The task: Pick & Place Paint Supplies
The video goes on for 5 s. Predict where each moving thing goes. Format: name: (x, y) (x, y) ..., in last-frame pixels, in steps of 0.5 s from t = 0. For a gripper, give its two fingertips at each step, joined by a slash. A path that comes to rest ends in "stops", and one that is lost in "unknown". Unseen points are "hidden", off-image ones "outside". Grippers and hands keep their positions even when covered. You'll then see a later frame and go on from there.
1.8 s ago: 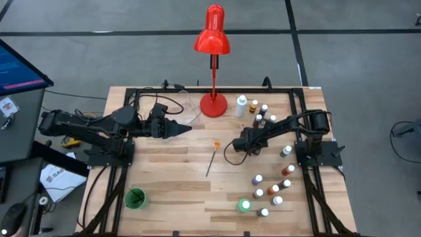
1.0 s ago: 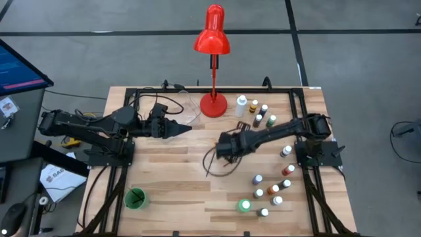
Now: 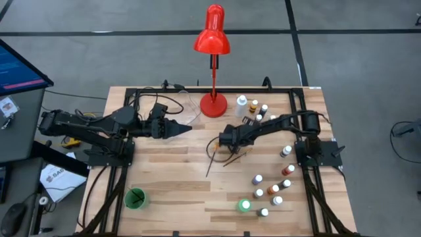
thin white-tipped paintbrush: hidden hidden (220, 192) (213, 201) hidden hidden hidden hidden hidden hidden hidden
robot's left gripper: (192, 128)/(190, 128) (192, 128)/(190, 128) (196, 151)/(194, 154) (210, 195)/(207, 201) (220, 217)/(214, 228) (219, 216)/(215, 226) (215, 221)/(210, 231) (216, 221)/(211, 230) (216, 226)/(212, 232) (212, 225)/(212, 225) (211, 212)/(211, 212)
robot's right gripper: (239, 136)/(239, 136) (232, 149)/(232, 149) (248, 172)/(248, 172) (273, 163)/(273, 163) (278, 163)/(278, 163) (276, 174)/(276, 174) stops

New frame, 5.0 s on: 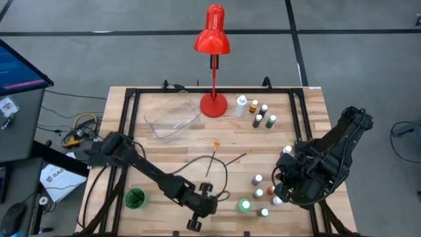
robot's left gripper: (211, 212)/(211, 212) (195, 198)/(195, 198) (154, 187)/(154, 187) (149, 190)/(149, 190) (150, 187)/(150, 187) (150, 187)/(150, 187) (151, 184)/(149, 188) (173, 148)/(174, 152) (217, 143)/(219, 151) (239, 139)/(242, 147) (247, 140)/(250, 147)
robot's right gripper: (276, 177)/(276, 177) (274, 176)/(274, 176) (272, 177)/(272, 177) (266, 175)/(266, 175) (263, 174)/(263, 174) (263, 174)/(263, 174) (263, 174)/(263, 174) (263, 174)/(263, 174) (264, 182)/(264, 182) (267, 188)/(267, 188) (267, 188)/(267, 188)

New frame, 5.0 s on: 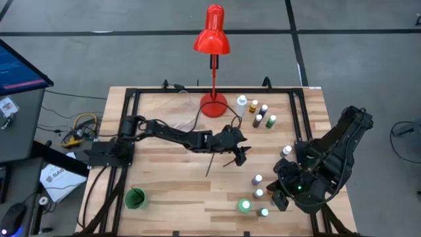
narrow brown-tipped paintbrush: (237, 158) (237, 158) (237, 158) (237, 156) (236, 153) (233, 154) (228, 159) (182, 163) (150, 177) (139, 191) (139, 194)
robot's left gripper: (247, 140)/(250, 147) (251, 145)/(254, 152) (251, 144)/(253, 151) (250, 145)/(252, 152) (249, 148)/(251, 152) (248, 154)/(248, 154) (246, 155)/(246, 155) (196, 151)/(196, 151) (158, 173)/(158, 173) (140, 189)/(140, 189) (143, 188)/(143, 188)
robot's right gripper: (267, 188)/(267, 188) (267, 187)/(267, 187) (267, 187)/(267, 187) (267, 186)/(267, 186) (267, 186)/(267, 186) (267, 186)/(267, 186) (266, 183)/(266, 183) (264, 180)/(264, 180) (261, 176)/(261, 176) (259, 177)/(259, 177) (257, 176)/(257, 176)

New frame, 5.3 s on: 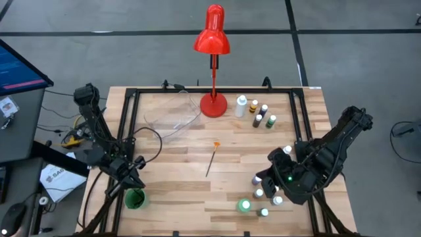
robot's left gripper: (143, 188)/(143, 188) (145, 191)/(145, 191) (143, 192)/(143, 192) (145, 186)/(143, 188) (161, 142)/(161, 144) (203, 127)/(206, 133) (222, 140)/(226, 146) (218, 139)/(223, 143) (214, 139)/(219, 143) (213, 142)/(219, 146) (216, 144)/(216, 144)
robot's right gripper: (257, 175)/(257, 175) (257, 175)/(257, 175) (256, 175)/(256, 175) (256, 175)/(256, 175) (254, 173)/(254, 173) (251, 166)/(251, 166) (257, 162)/(257, 162) (257, 162)/(257, 162) (257, 162)/(257, 162) (258, 163)/(258, 163) (258, 166)/(258, 166)

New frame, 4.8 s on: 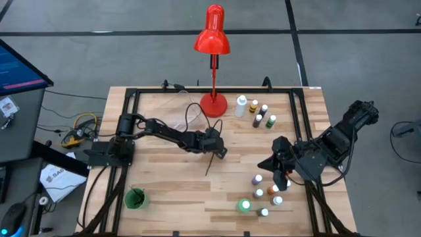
orange fan paintbrush: (212, 159) (211, 165) (213, 163) (197, 173) (167, 187) (141, 189) (141, 192) (139, 194) (139, 197) (137, 200) (137, 201)
robot's left gripper: (214, 142)/(218, 145) (218, 147)/(218, 147) (222, 145)/(222, 145) (211, 158)/(211, 158) (172, 175)/(172, 175) (143, 178)/(143, 178) (145, 184)/(145, 184) (146, 186)/(146, 186) (148, 182)/(146, 186) (143, 133)/(140, 137) (155, 105)/(161, 112)
robot's right gripper: (258, 166)/(258, 166) (258, 166)/(258, 166) (258, 166)/(258, 166) (258, 166)/(258, 166) (257, 163)/(257, 163) (255, 157)/(255, 157) (254, 156)/(254, 156) (250, 157)/(250, 157) (249, 157)/(249, 157) (242, 133)/(242, 133) (261, 120)/(261, 120)

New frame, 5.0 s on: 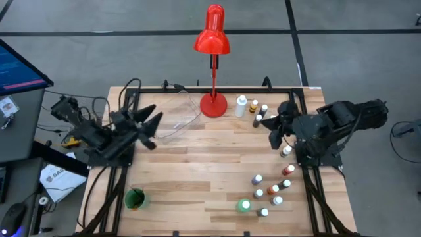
robot's left gripper: (155, 105)/(161, 112) (168, 107)/(169, 119) (192, 118)/(188, 131) (175, 111)/(170, 124) (165, 110)/(161, 122) (163, 113)/(161, 120) (168, 118)/(166, 124) (166, 116)/(164, 122) (172, 114)/(171, 127) (175, 111)/(175, 127) (175, 111)/(175, 127)
robot's right gripper: (261, 120)/(261, 120) (261, 110)/(267, 102) (246, 104)/(252, 95) (239, 103)/(244, 95) (242, 91)/(242, 90) (241, 92)/(241, 92) (235, 95)/(235, 95) (237, 92)/(237, 92) (251, 96)/(254, 92) (243, 100)/(251, 92) (241, 99)/(249, 91)

